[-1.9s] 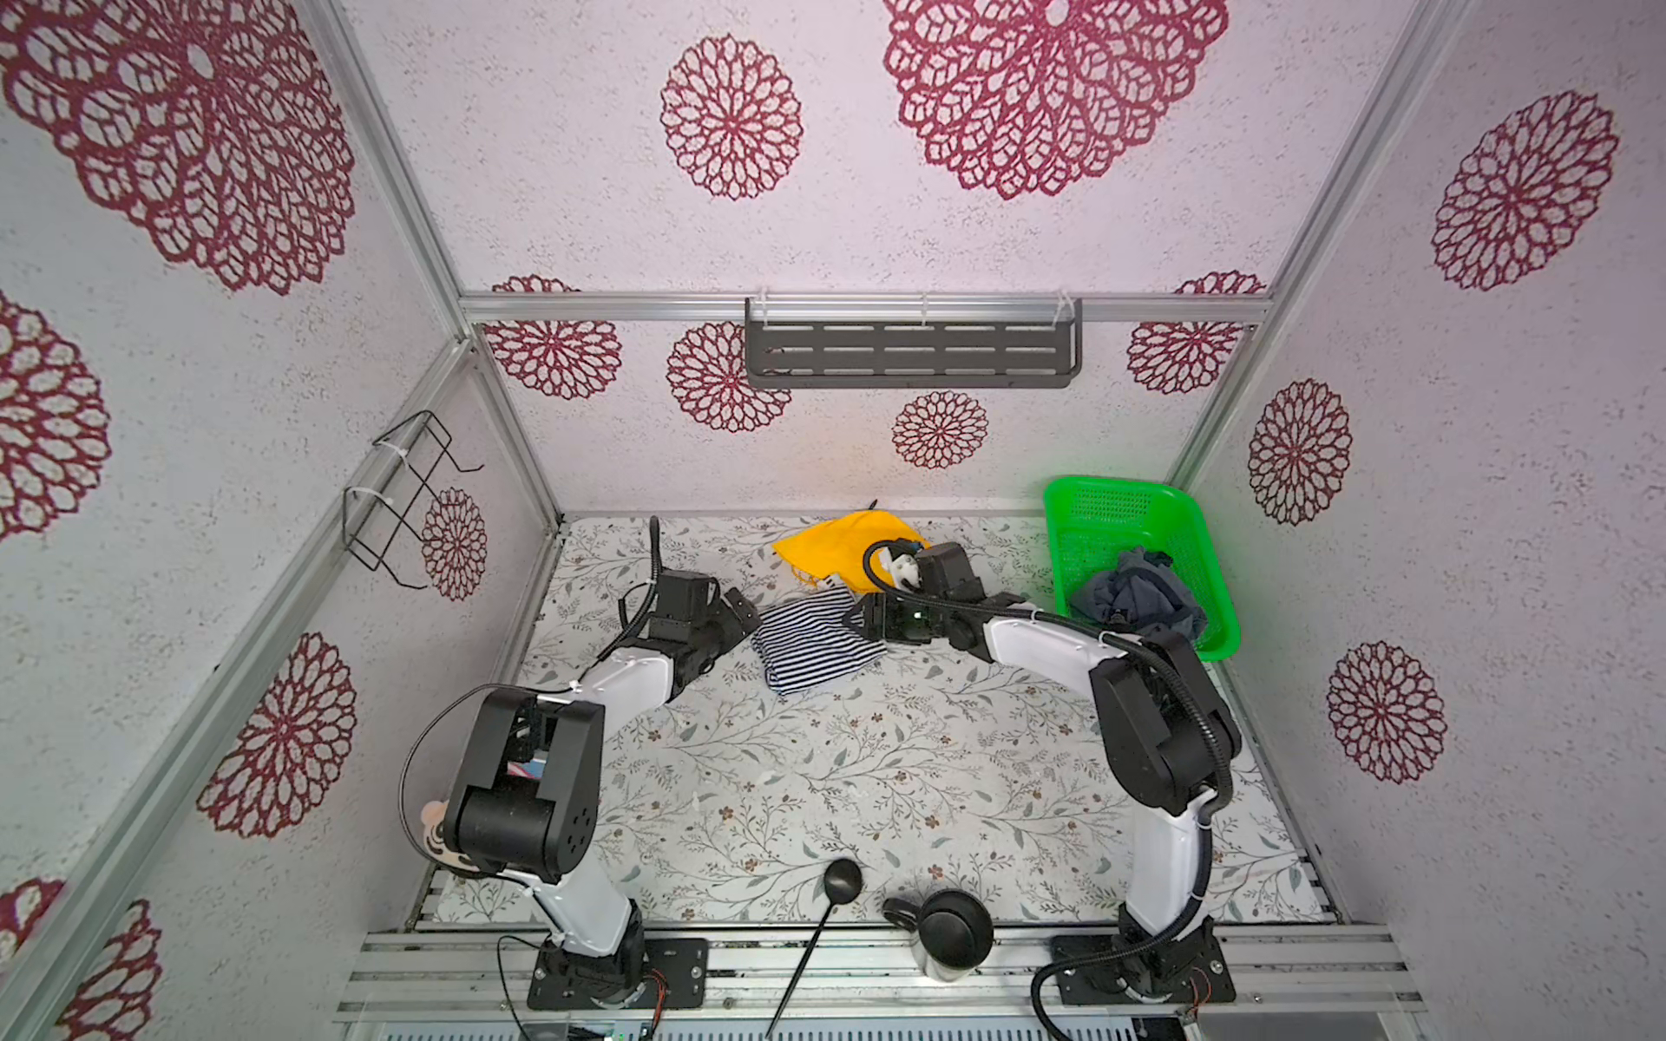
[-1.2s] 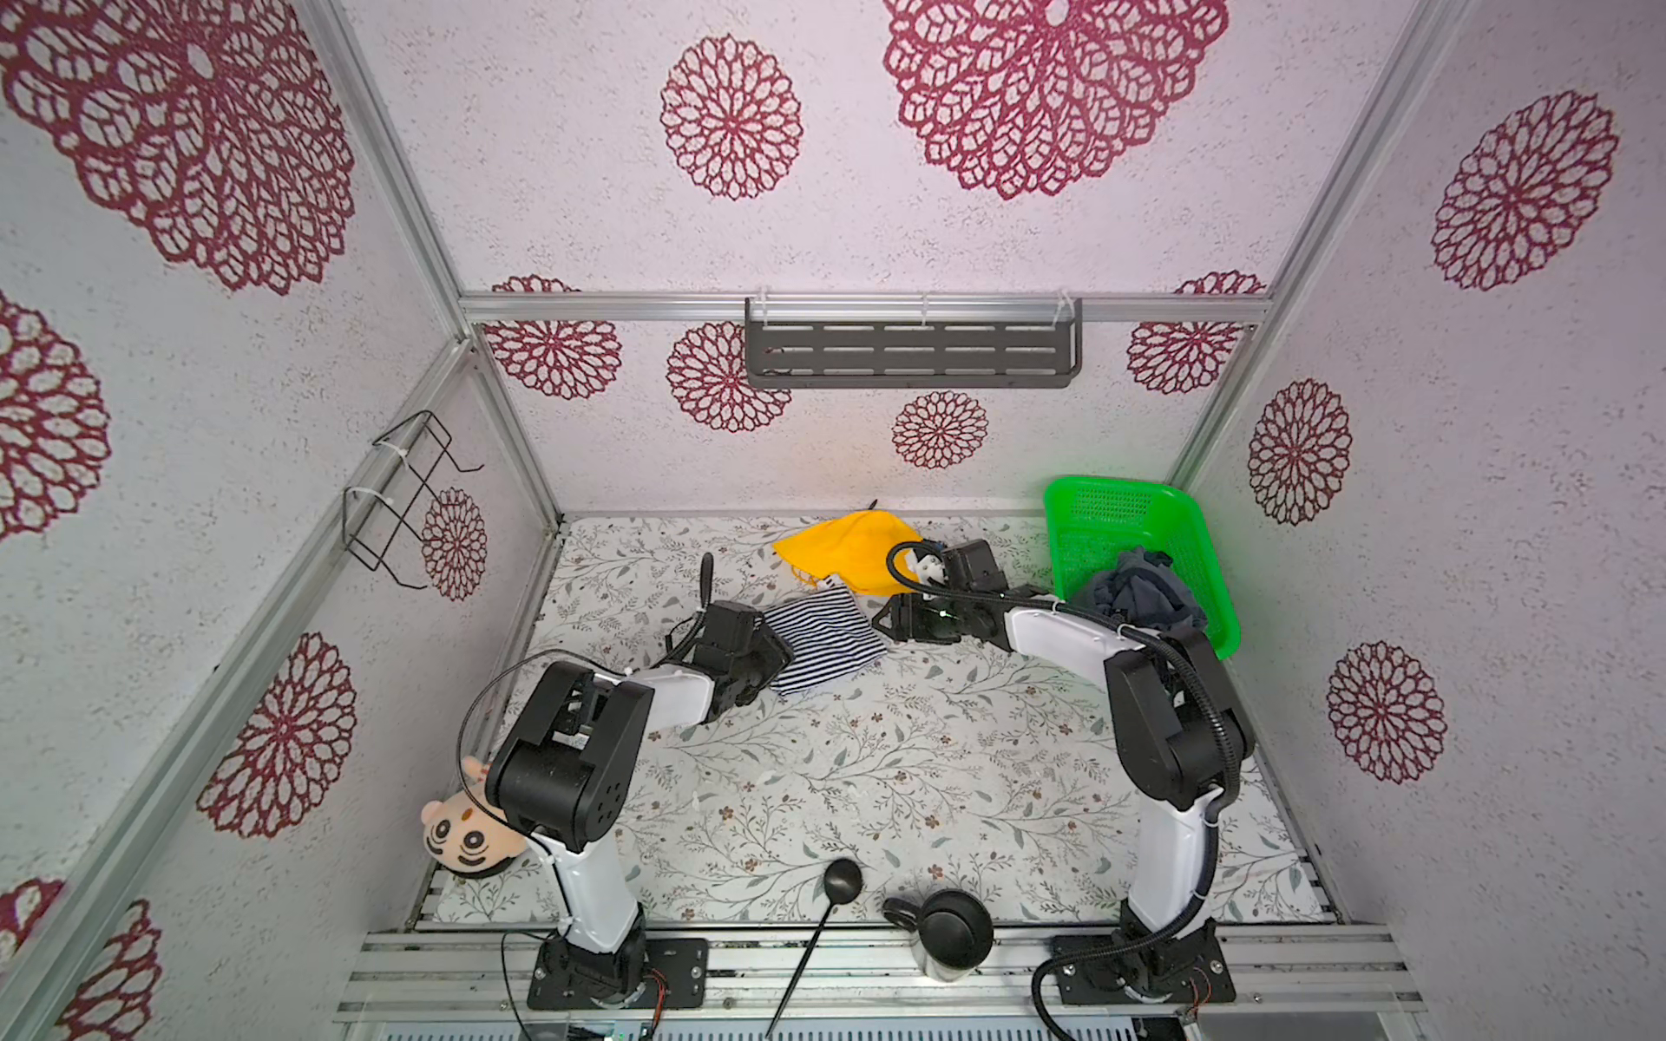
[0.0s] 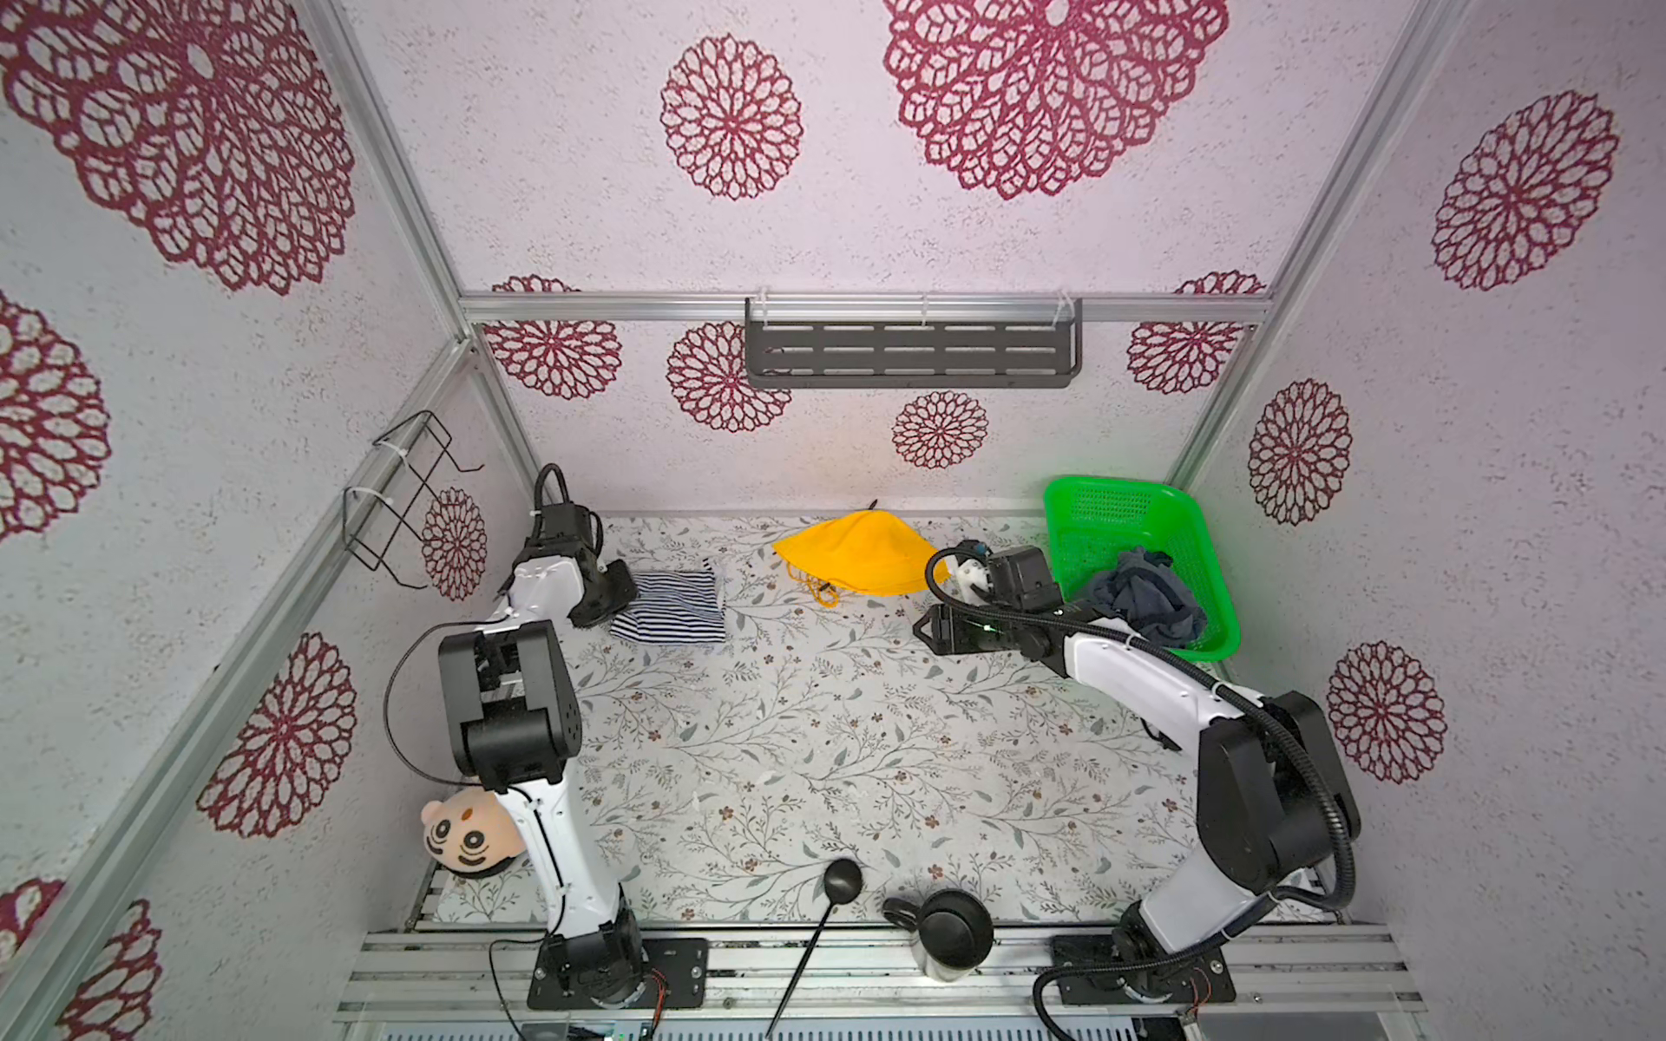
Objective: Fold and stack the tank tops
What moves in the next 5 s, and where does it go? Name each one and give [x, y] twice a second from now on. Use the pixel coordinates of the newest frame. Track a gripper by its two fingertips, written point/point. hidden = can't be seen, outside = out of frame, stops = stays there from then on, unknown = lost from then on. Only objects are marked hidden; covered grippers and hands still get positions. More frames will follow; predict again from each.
striped folded tank top: [666, 606] [639, 615] [617, 617] stops
navy printed tank top: [1138, 599] [1138, 599] [1138, 599] [1138, 599] [1138, 599] [1140, 596] [1129, 590] [1034, 599] [960, 604] [968, 594] [977, 597]
left gripper: [625, 588]/[627, 599] [602, 591]/[607, 607] [590, 568]/[601, 599] [644, 574]/[658, 613] [758, 630]/[768, 675] [774, 630]/[784, 675] [791, 623]/[798, 670] [804, 630]/[803, 675] [828, 645]/[818, 689] [890, 678]/[876, 719] [913, 653]/[913, 679]
right gripper: [916, 622]/[924, 648] [936, 622]/[945, 651] [991, 605]/[999, 637] [1103, 580]/[1108, 614] [1180, 582]/[1181, 608] [1189, 578]/[1191, 591] [1175, 525]/[1178, 536] [1026, 510]/[1028, 520] [908, 494]/[911, 504] [917, 483]/[920, 493] [928, 487]/[931, 498]

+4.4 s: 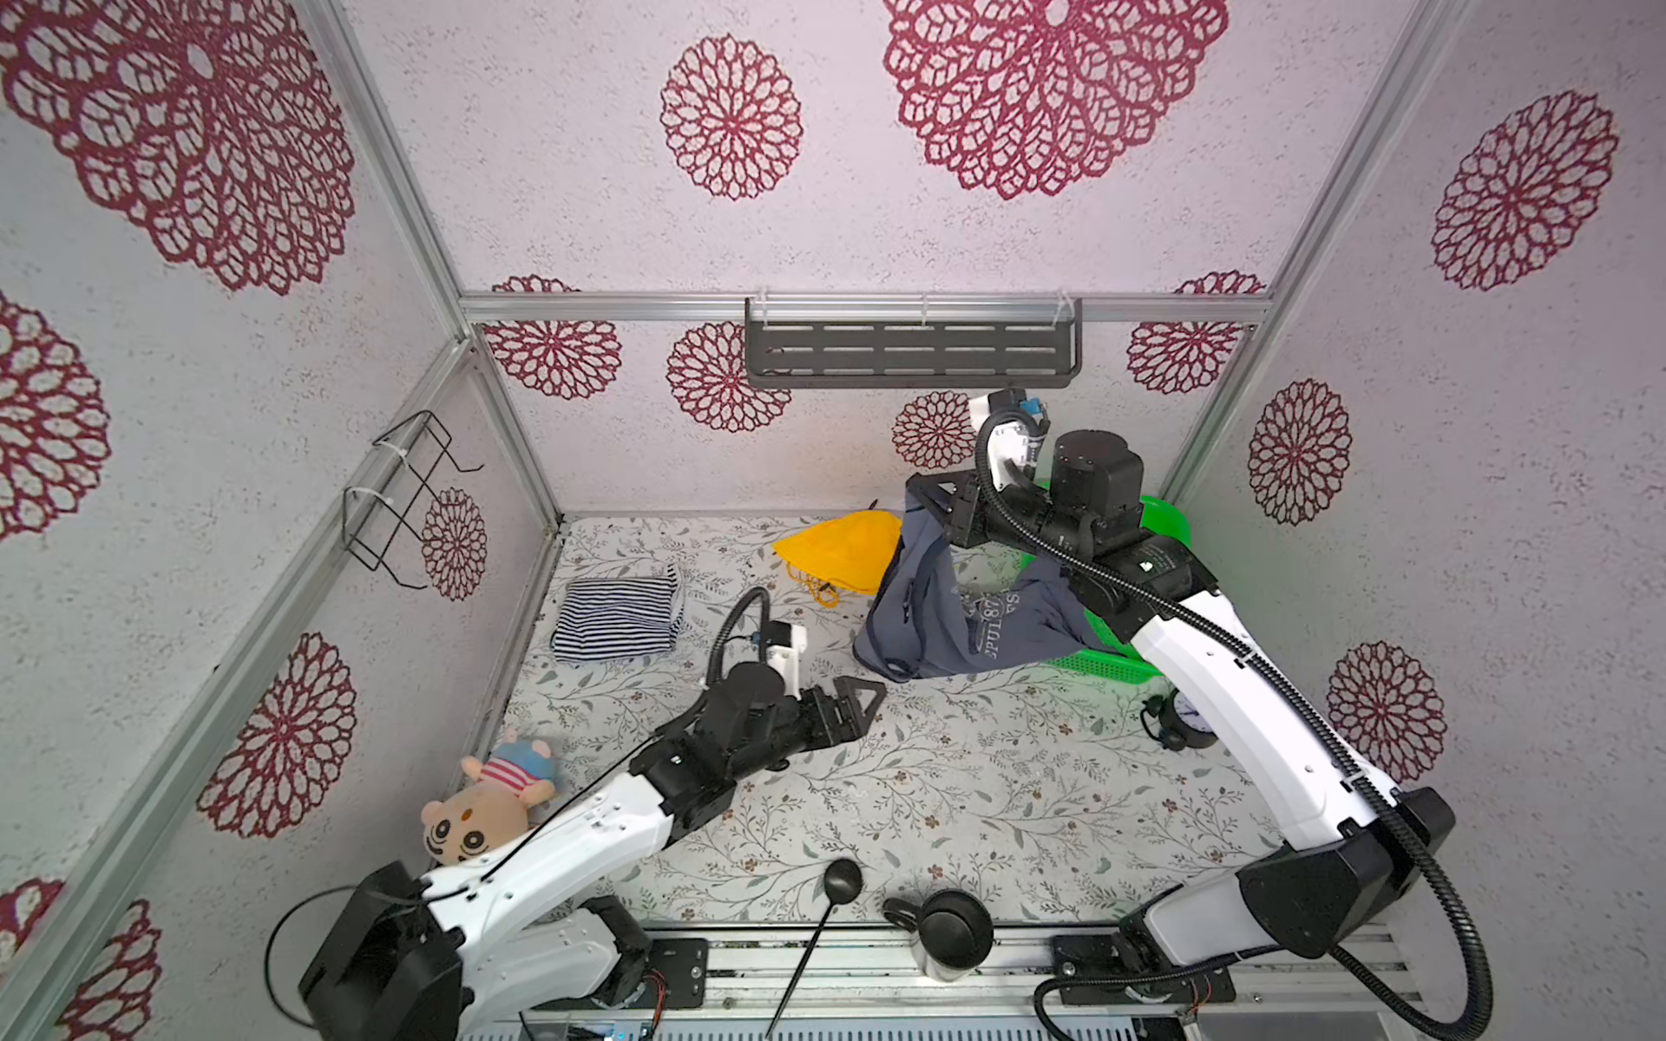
navy printed tank top: [966, 593] [976, 596] [979, 601] [925, 587] [839, 579] [790, 579] [776, 606] [784, 567] [749, 678] [742, 700] [750, 702]
green plastic basket: [1114, 580] [1114, 580] [1114, 580] [1080, 595] [1027, 607] [1020, 609] [1018, 609] [1018, 609] [1018, 609] [1018, 609] [1072, 621]
left gripper: [882, 684]/[864, 729] [921, 651]/[921, 679] [877, 661]/[880, 677] [782, 599]/[782, 612] [677, 530]/[680, 540] [634, 510]/[637, 520] [648, 517]/[653, 527] [635, 507]/[640, 518] [629, 638]/[647, 668] [694, 657]/[711, 687] [746, 633]/[758, 655]
right gripper: [916, 481]/[919, 492] [921, 487]/[924, 497] [955, 489]/[958, 500] [992, 468]/[994, 478] [1003, 443]/[1003, 453] [938, 437]/[941, 447] [879, 476]/[882, 487] [924, 489]/[927, 500] [983, 572]/[985, 602] [1024, 599]/[1024, 626] [1083, 585]/[1083, 604]

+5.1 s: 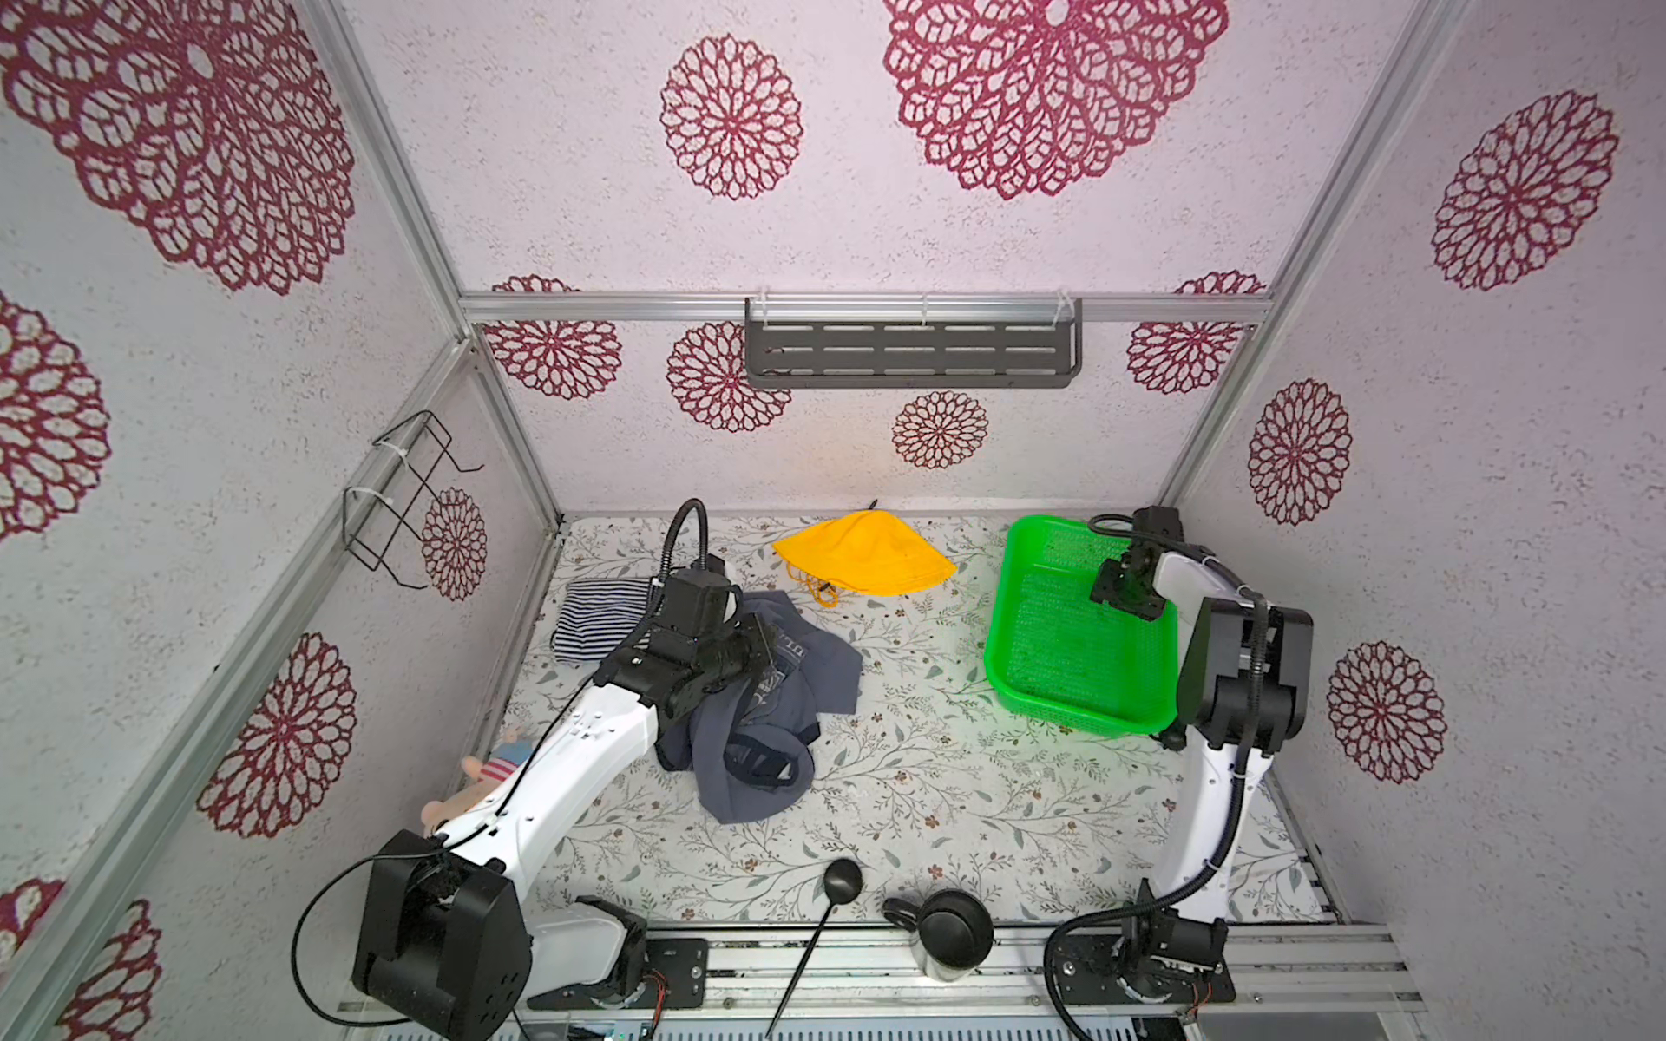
navy printed tank top: [752, 703] [755, 703] [752, 703] [747, 700] [779, 685] [834, 667] [841, 674] stops
left gripper: [755, 627]/[765, 648] [781, 617]/[789, 640] [734, 622]/[745, 653] [794, 671]/[797, 703] [796, 644]/[798, 661] [791, 591]/[795, 601] [773, 606]/[779, 625] [770, 662]/[782, 697] [797, 700]/[804, 730] [789, 718]/[792, 746] [793, 714]/[793, 735]
right gripper: [1096, 580]/[1096, 599] [1122, 549]/[1119, 570] [898, 601]/[906, 632] [841, 648]/[843, 677] [897, 604]/[900, 617] [951, 562]/[954, 573] [911, 606]/[916, 624] [892, 633]/[902, 664] [964, 636]/[972, 665] [963, 641]/[973, 670] [950, 650]/[956, 671]

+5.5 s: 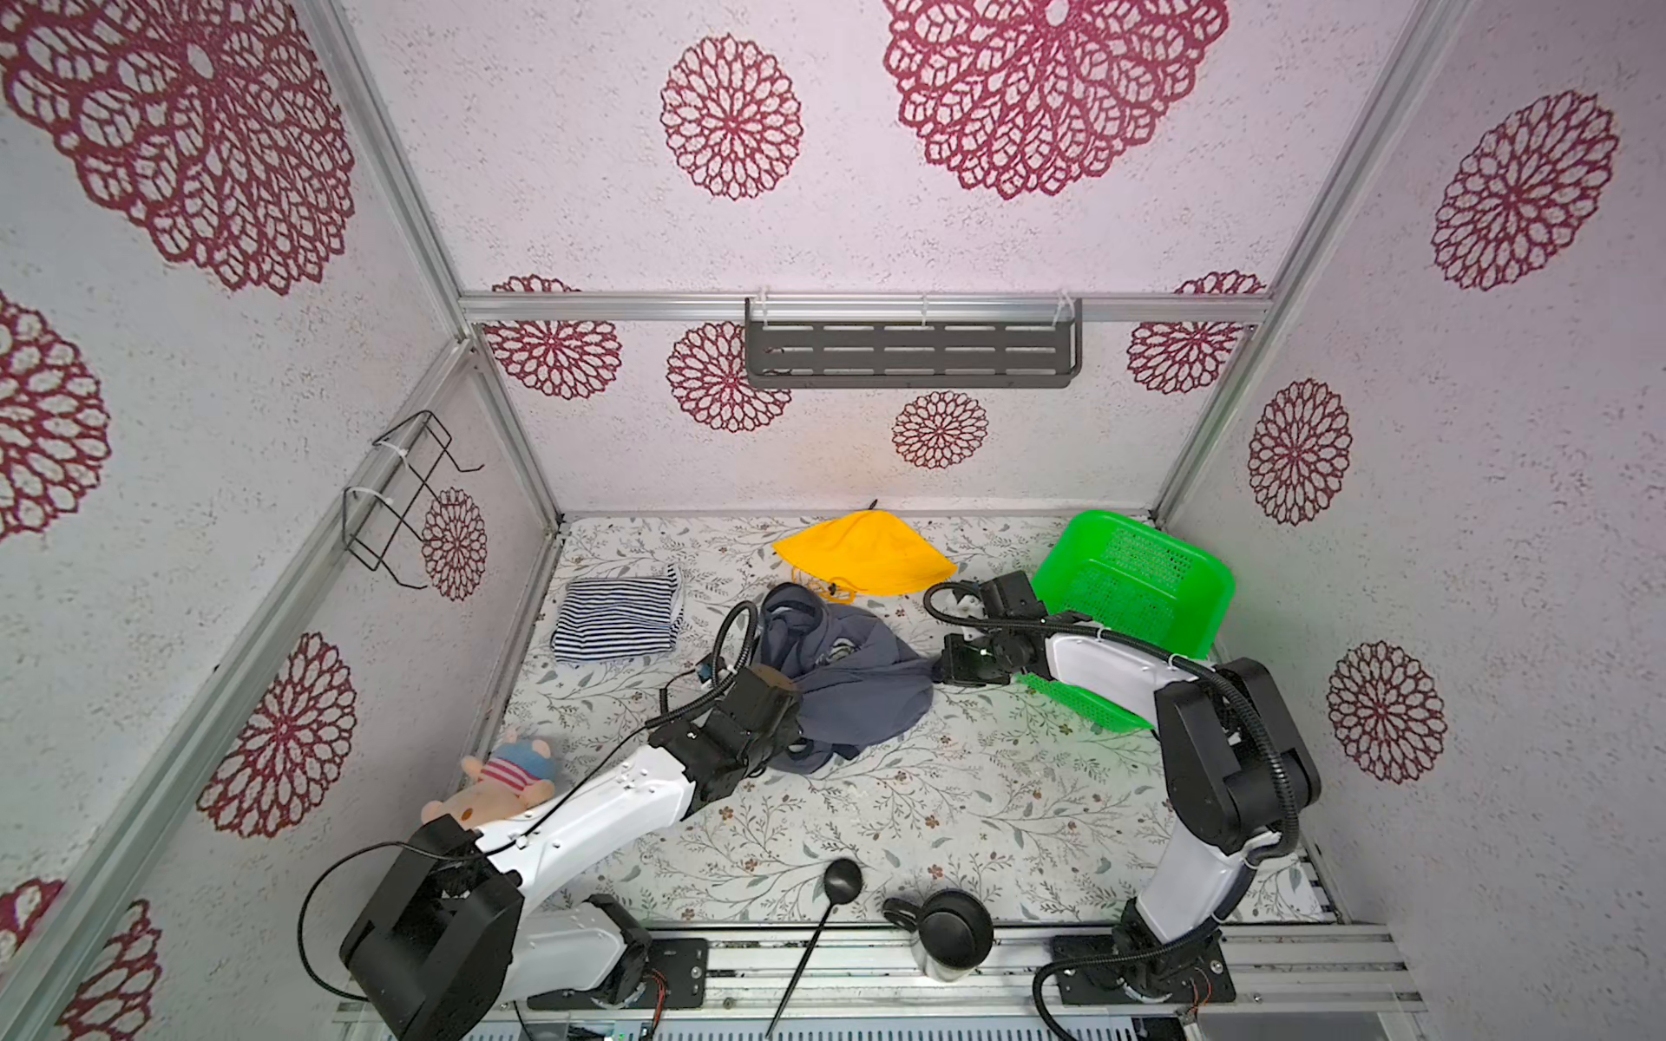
navy printed tank top: [838, 679] [816, 618] [799, 531] [803, 563] [786, 535] [799, 468] [818, 578] [817, 754] [825, 794] stops
left gripper: [791, 708]/[791, 721] [723, 528]/[726, 538] [614, 385]/[621, 396] [579, 390]/[586, 401] [614, 347]/[620, 358] [606, 324]/[613, 336] [646, 466]/[663, 499] [712, 632]/[737, 686] [765, 594]/[774, 623] [823, 609]/[823, 635] [799, 622]/[799, 635]
right gripper: [937, 661]/[937, 671] [961, 554]/[962, 565] [1030, 458]/[1031, 468] [1041, 420]/[1041, 431] [984, 380]/[984, 390] [1037, 359]/[1038, 370] [1067, 465]/[1061, 491] [1033, 617]/[1023, 662] [939, 682]/[960, 716] [940, 766]/[949, 797] [955, 773]/[958, 789]

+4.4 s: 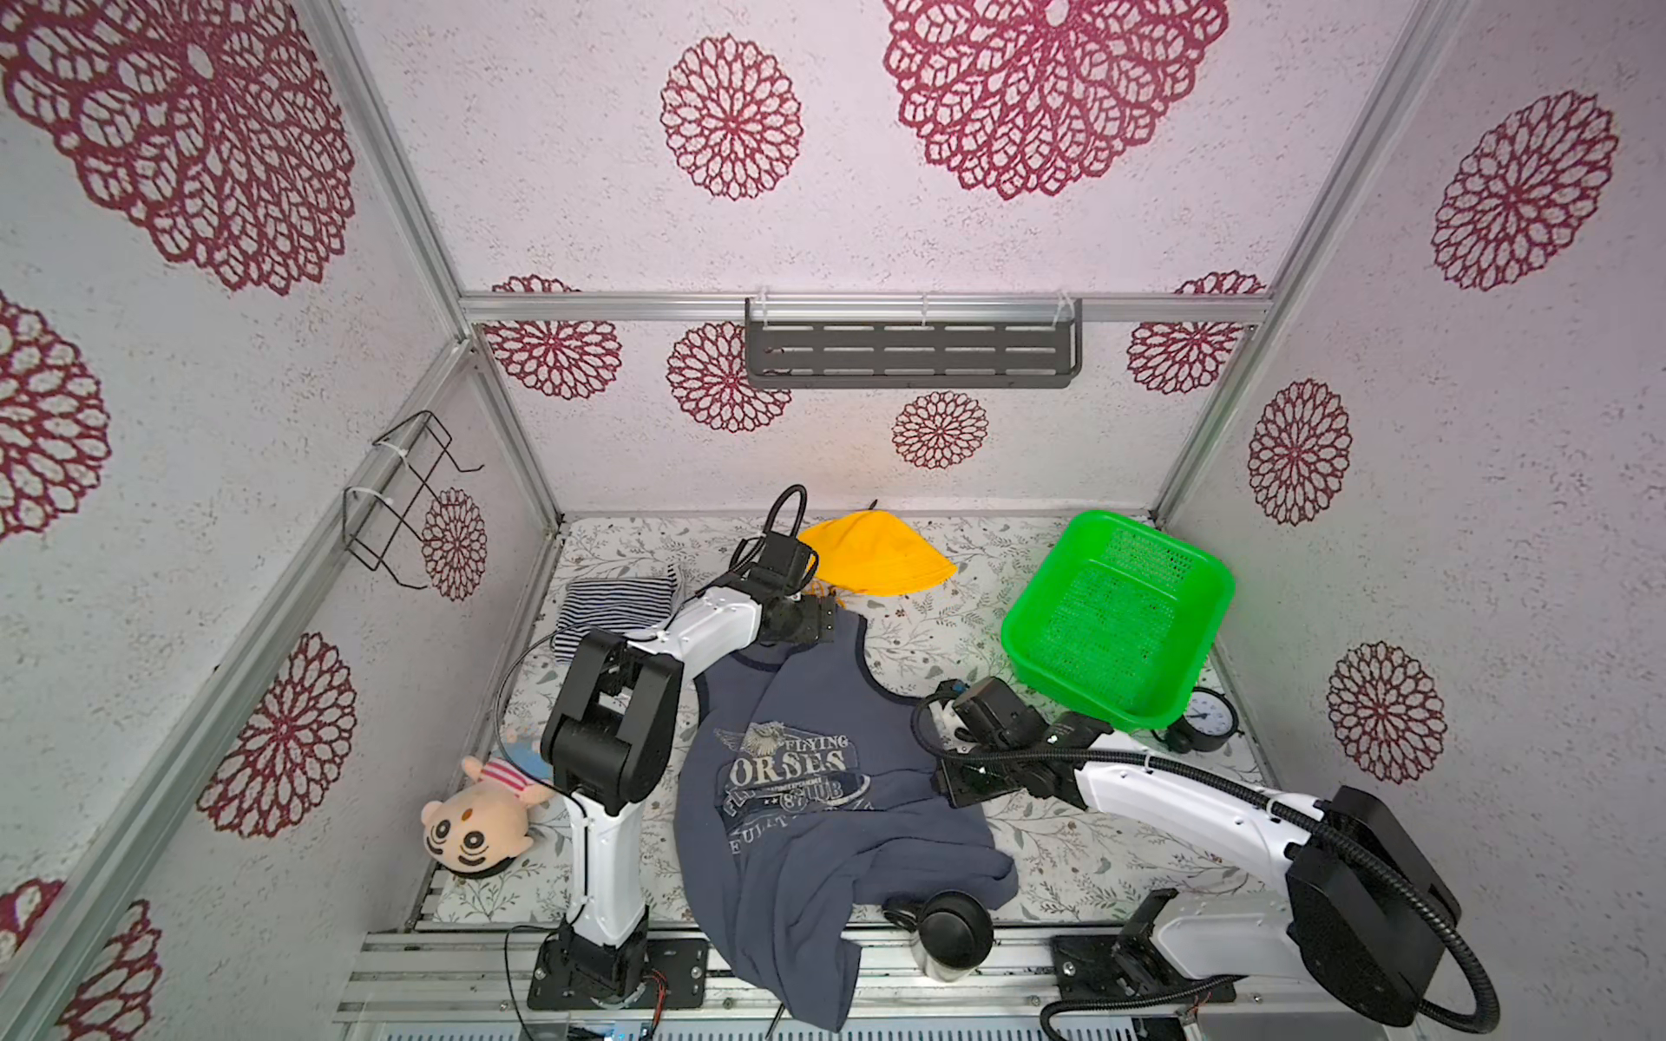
navy printed tank top: [825, 794] [825, 794] [834, 773] [836, 768] stops
green plastic basket: [1117, 619] [1117, 619] [1121, 615] [1126, 612] [1125, 612] [1122, 597] [1120, 580] stops
left gripper: [828, 606]/[828, 635] [804, 619]/[804, 635] [735, 612]/[737, 623] [741, 599]/[750, 624] [760, 608]/[768, 639] [750, 624]/[760, 657] [747, 627]/[758, 661] [761, 616]/[771, 650] [821, 589]/[823, 621] [843, 620]/[841, 646] [812, 615]/[813, 628]
right gripper: [937, 765]/[947, 799] [952, 772]/[956, 790] [951, 685]/[954, 697] [973, 628]/[978, 655] [1002, 576]/[1003, 605] [1012, 569]/[1014, 595] [1019, 577]/[1022, 603] [1027, 548]/[1030, 586] [1017, 688]/[1019, 725] [1000, 734]/[1000, 761] [992, 710]/[992, 723]

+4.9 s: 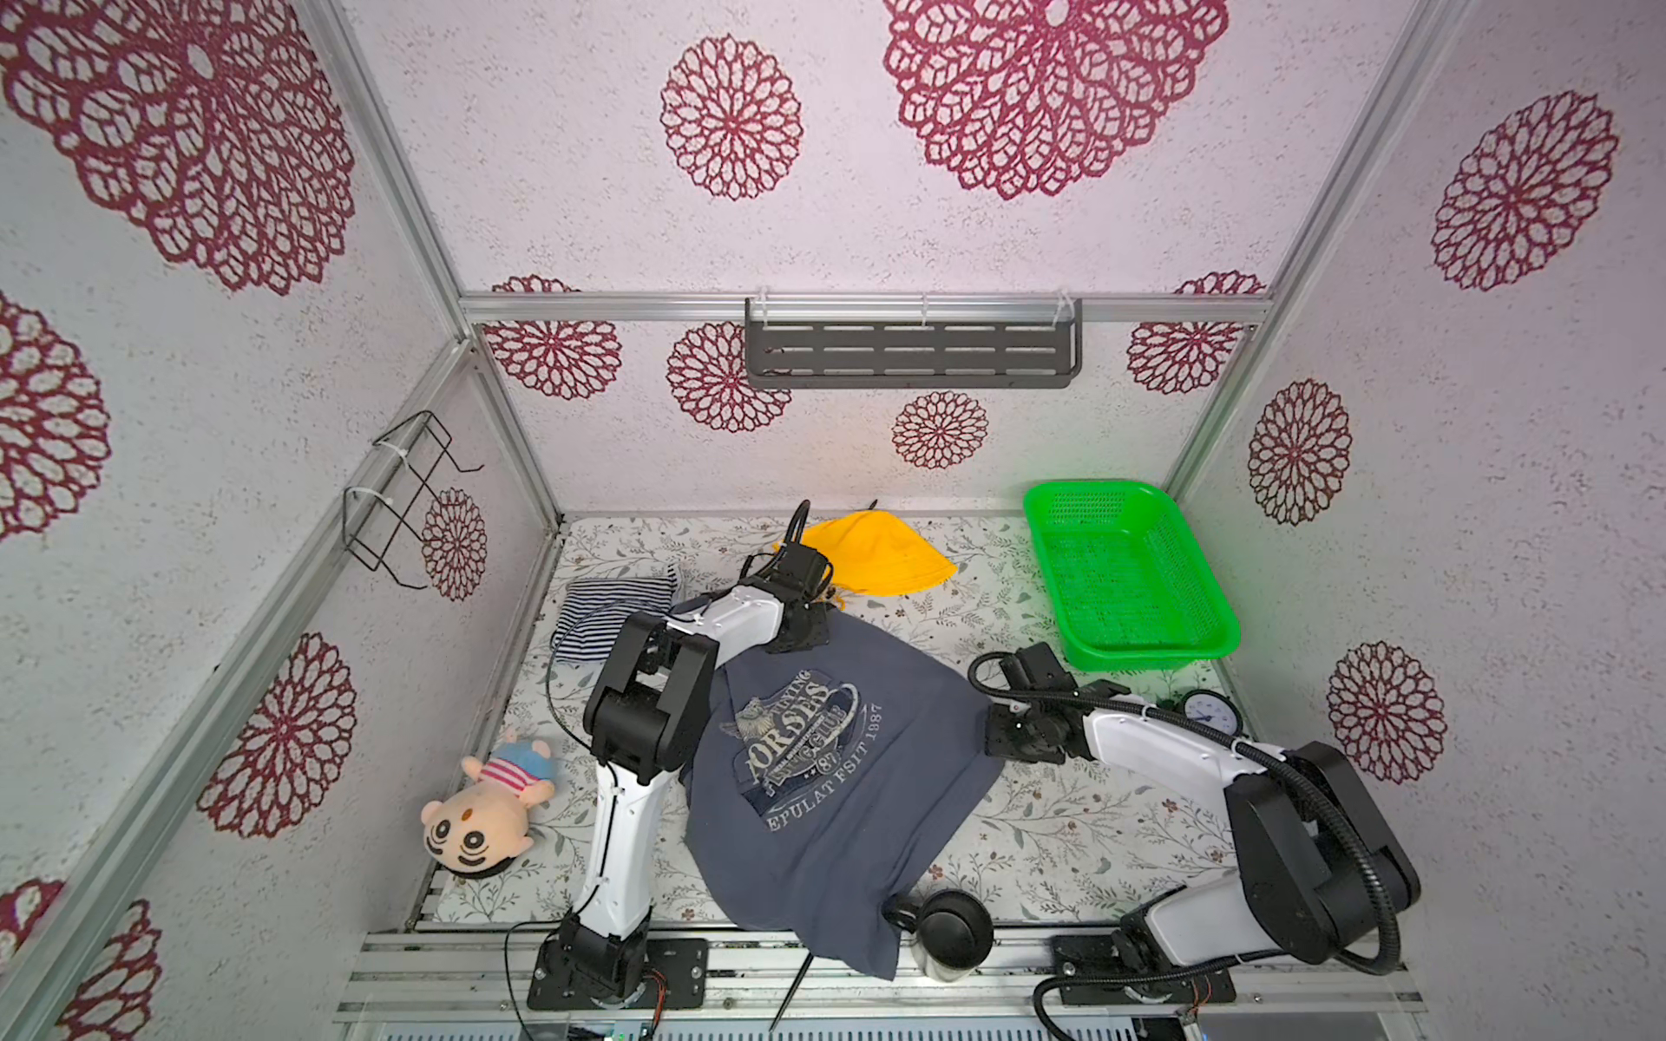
navy printed tank top: [833, 765] [859, 717] [869, 702] [869, 705] [869, 705] [867, 706] [857, 710] [843, 716] stops
left gripper: [823, 625]/[823, 638] [771, 576]/[772, 587] [723, 602]/[727, 627] [697, 660]/[706, 686] [705, 644]/[711, 668] [701, 653]/[704, 666] [668, 718]/[671, 730] [635, 770]/[638, 783] [713, 645]/[724, 674] [732, 635]/[742, 664] [717, 611]/[725, 636]
right gripper: [989, 734]/[989, 747] [1002, 615]/[1002, 628] [986, 586]/[992, 613] [949, 654]/[962, 690] [957, 683]/[968, 718] [962, 696]/[972, 730] [971, 704]/[978, 734] [976, 703]/[981, 737] [992, 752]/[997, 786] [1018, 773]/[1020, 789] [1022, 697]/[1024, 722]

